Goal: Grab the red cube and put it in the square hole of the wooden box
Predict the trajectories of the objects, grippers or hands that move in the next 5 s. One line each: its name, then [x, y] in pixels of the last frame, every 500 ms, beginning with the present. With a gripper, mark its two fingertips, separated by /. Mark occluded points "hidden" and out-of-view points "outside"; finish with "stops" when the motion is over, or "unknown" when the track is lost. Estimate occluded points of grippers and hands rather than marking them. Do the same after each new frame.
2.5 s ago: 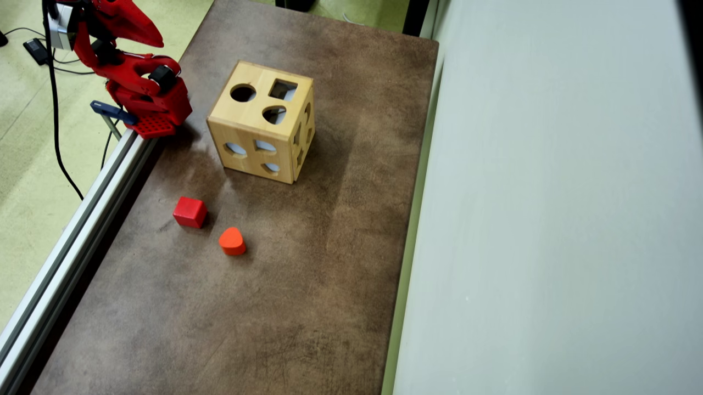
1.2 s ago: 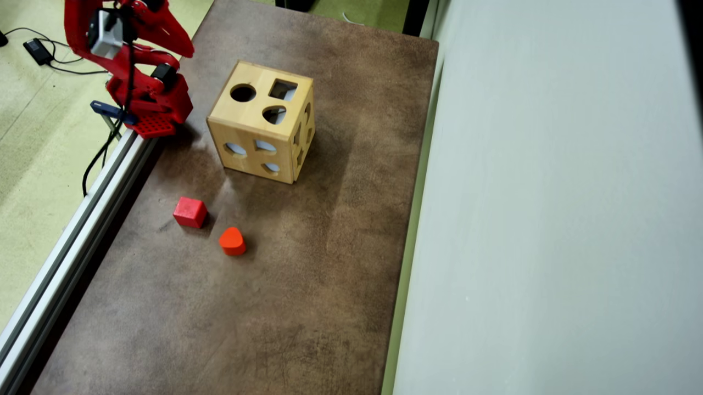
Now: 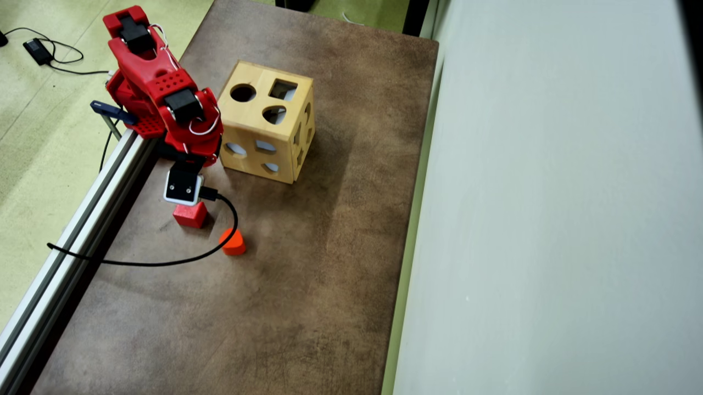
gripper: [206, 164]/[204, 164] [202, 164]/[201, 164] [191, 183]/[190, 183] [179, 198]/[179, 198] [180, 202]/[180, 201] [189, 204]/[188, 204] [188, 200]/[187, 200] [188, 202]/[162, 187] [187, 191]/[157, 173] stops

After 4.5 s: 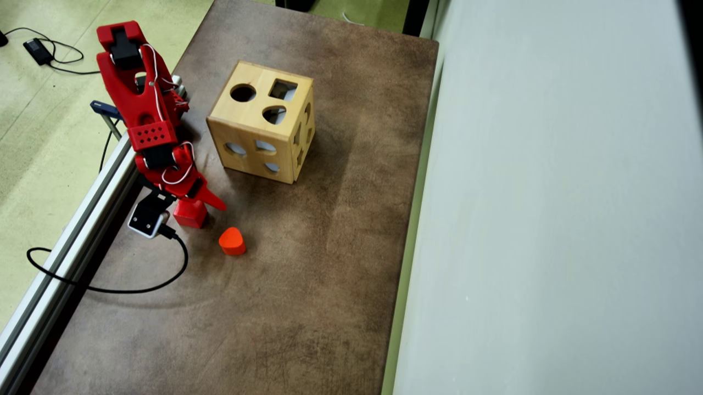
red cube: [190, 213] [190, 213] [190, 213] [190, 213] [188, 214] [186, 208] [180, 174] [191, 144] [219, 119] [229, 99] [238, 104]
gripper: [187, 191]/[158, 171] [187, 191]/[158, 170] [181, 191]/[153, 169] [182, 198]/[155, 176] [184, 201]/[170, 190] [183, 201]/[170, 191] [177, 157]/[162, 148] [183, 136]/[168, 130] [218, 114]/[203, 108] [228, 102]/[213, 97] [236, 99]/[222, 94]

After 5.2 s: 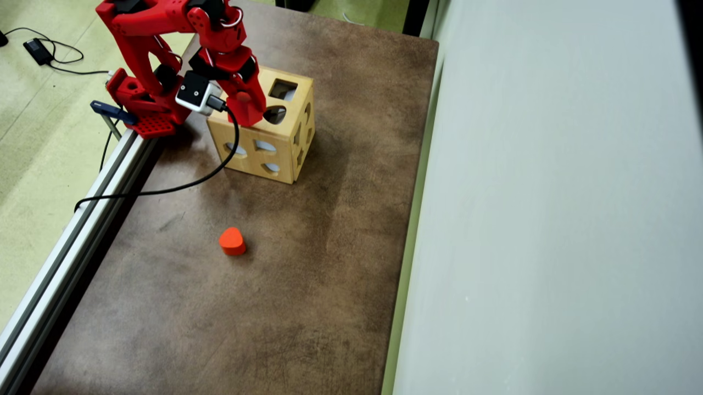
red cube: [245, 111] [273, 86] [280, 82] [282, 79] [283, 78] [283, 82] [282, 88] [282, 88] hidden hidden hidden
gripper: [243, 105]/[229, 98] [274, 83]/[259, 78] [278, 76]/[263, 71] [279, 74]/[265, 70] [279, 73]/[265, 68] [279, 71]/[263, 66] [279, 67]/[255, 58] [289, 66]/[265, 59] [286, 82]/[260, 74] [284, 86]/[258, 80] [290, 61]/[263, 61]

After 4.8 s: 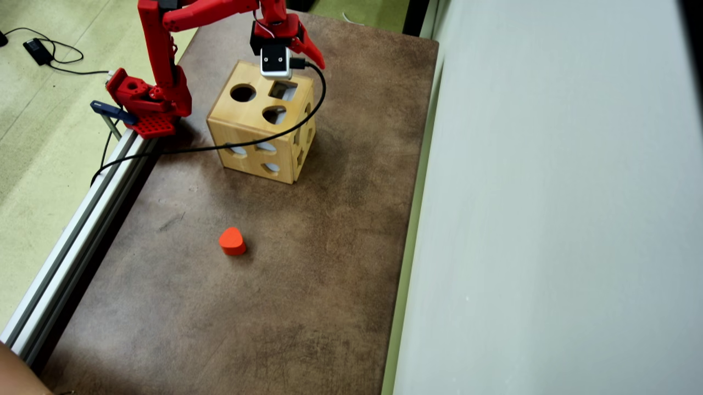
gripper: [291, 74]/[265, 72] [267, 10]/[246, 23] [202, 13]/[190, 29] [184, 29]/[179, 50] [177, 42]/[174, 58] [175, 41]/[175, 41] stops

